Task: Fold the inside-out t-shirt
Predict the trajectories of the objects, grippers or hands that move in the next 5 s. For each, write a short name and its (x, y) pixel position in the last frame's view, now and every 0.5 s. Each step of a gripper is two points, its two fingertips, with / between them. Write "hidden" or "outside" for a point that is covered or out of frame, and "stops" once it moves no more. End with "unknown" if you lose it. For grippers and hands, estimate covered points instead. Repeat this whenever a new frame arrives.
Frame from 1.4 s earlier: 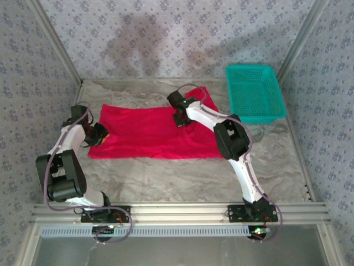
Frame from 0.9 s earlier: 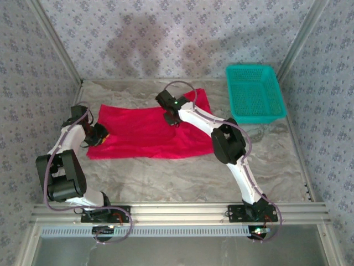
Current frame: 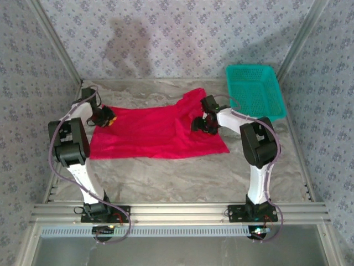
red t-shirt: (162, 131) (164, 135) (166, 139) (168, 142) (168, 141) (166, 137) (164, 135) (164, 141) stops
robot's left gripper: (113, 121)/(114, 119) (105, 139)/(107, 136) (100, 108)/(105, 103) (110, 113)/(114, 110) (111, 110)/(111, 110) (106, 99)/(106, 99) (98, 114)/(98, 114) (97, 139)/(97, 139) (96, 133)/(101, 128) (100, 135)/(104, 130) (102, 135)/(107, 130)
robot's right gripper: (194, 129)/(206, 132) (205, 146)/(218, 149) (199, 104)/(212, 106) (206, 99)/(218, 101) (206, 98)/(207, 98) (207, 82)/(207, 83) (215, 105)/(215, 105) (219, 139)/(222, 140) (200, 134)/(209, 135) (196, 141)/(199, 141) (193, 160)/(199, 158)

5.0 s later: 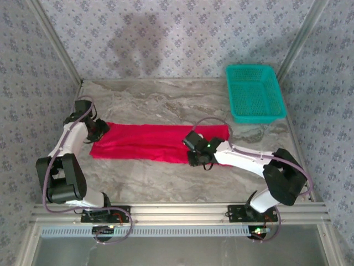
red t-shirt: (163, 143) (163, 143) (163, 143) (163, 144) (164, 144) (164, 144) (164, 144) (164, 144) (164, 144) (163, 141) (164, 134)
robot's left gripper: (102, 135)/(107, 130) (107, 135)/(111, 131) (109, 135)/(113, 131) (109, 134)/(113, 130) (109, 133)/(113, 129) (108, 131)/(112, 127) (96, 137)/(100, 132) (99, 132)/(101, 127) (102, 130)/(103, 127) (99, 121)/(99, 121) (95, 118)/(98, 112)
robot's right gripper: (193, 159)/(199, 158) (210, 145)/(223, 146) (213, 142)/(214, 142) (212, 164)/(220, 163) (202, 138)/(214, 138) (186, 161)/(197, 159) (208, 143)/(219, 146) (219, 133)/(229, 137) (222, 130)/(223, 130) (220, 121)/(221, 121) (220, 110)/(221, 110)

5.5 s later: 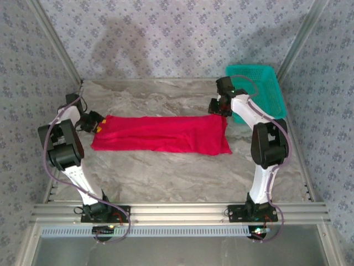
red t-shirt: (164, 134) (164, 135) (159, 144) (157, 147) (161, 148) (166, 148) (169, 146) (151, 147) (142, 148) stops
robot's left gripper: (101, 128)/(104, 123) (113, 123)/(116, 118) (102, 141)/(105, 136) (100, 137)/(103, 132) (100, 139)/(104, 133) (115, 131)/(119, 126) (101, 127)/(104, 121) (96, 127)/(99, 120) (96, 128)/(98, 122) (103, 132)/(105, 125) (127, 135)/(128, 133)
robot's right gripper: (212, 111)/(219, 113) (198, 130)/(206, 130) (203, 151)/(212, 151) (207, 147)/(225, 147) (212, 148)/(216, 148) (229, 146)/(230, 146) (209, 130)/(210, 130) (158, 130)/(159, 130) (131, 139)/(140, 135) (155, 133)/(160, 132) (167, 147)/(169, 147)

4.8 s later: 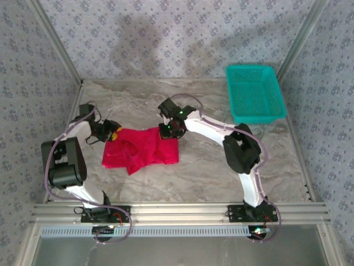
red t-shirt: (142, 149) (144, 147) (145, 146) (150, 148) (155, 154) (155, 154) (156, 154) (155, 146) (154, 139) stops
robot's left gripper: (118, 135)/(121, 129) (129, 120)/(129, 120) (122, 122)/(127, 117) (128, 139)/(133, 135) (135, 121)/(140, 117) (130, 142)/(136, 137) (134, 139)/(134, 139) (134, 119)/(134, 119) (128, 120)/(135, 114) (137, 121)/(142, 117) (137, 137)/(143, 133)
robot's right gripper: (163, 137)/(165, 137) (172, 158)/(174, 158) (167, 147)/(172, 146) (172, 161)/(176, 160) (166, 138)/(178, 136) (162, 131)/(174, 129) (166, 131)/(167, 131) (166, 119)/(166, 119) (163, 112)/(171, 113) (161, 126)/(162, 126) (169, 134)/(170, 134)

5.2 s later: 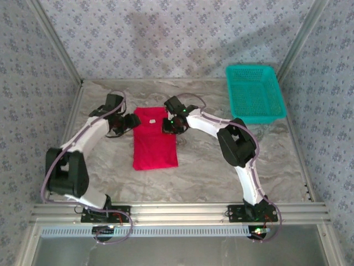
red t-shirt: (155, 138) (155, 138) (155, 138) (155, 137) (155, 137) (156, 138) (158, 139) (160, 143) (159, 142) (160, 136) (167, 120)
robot's left gripper: (128, 130)/(137, 124) (109, 136)/(123, 123) (114, 131)/(125, 120) (118, 133)/(129, 123) (130, 127)/(139, 121) (136, 123)/(140, 120) (146, 122)/(146, 122) (146, 125)/(146, 125) (147, 125)/(147, 125) (146, 115)/(146, 115) (147, 107)/(147, 107)
robot's right gripper: (164, 131)/(166, 131) (160, 125)/(165, 126) (166, 117)/(176, 118) (165, 118)/(172, 118) (165, 119)/(169, 119) (165, 119)/(169, 119) (167, 121)/(175, 121) (170, 119)/(180, 120) (166, 121)/(169, 121) (169, 113)/(171, 113) (167, 91)/(168, 92)

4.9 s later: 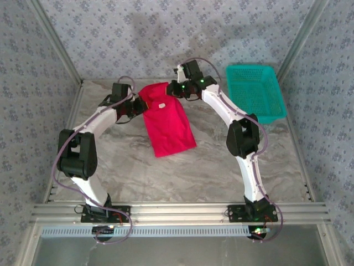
red t-shirt: (167, 119) (168, 122) (168, 126) (168, 126) (168, 126) (169, 126) (173, 114) (171, 87) (172, 114) (174, 124) (174, 120)
robot's left gripper: (147, 108)/(147, 108) (148, 105)/(148, 105) (148, 107)/(154, 104) (148, 103)/(158, 99) (156, 105)/(161, 103) (158, 104)/(158, 104) (155, 91)/(155, 91) (155, 60)/(155, 60) (157, 128)/(157, 128) (163, 109)/(163, 109) (163, 109)/(163, 109)
robot's right gripper: (167, 92)/(168, 93) (169, 93)/(171, 93) (177, 104)/(178, 105) (175, 102)/(176, 102) (175, 103)/(176, 104) (176, 104)/(177, 104) (176, 88)/(177, 89) (180, 64)/(181, 64) (181, 134)/(182, 134) (184, 116)/(185, 117) (186, 116)/(187, 117)

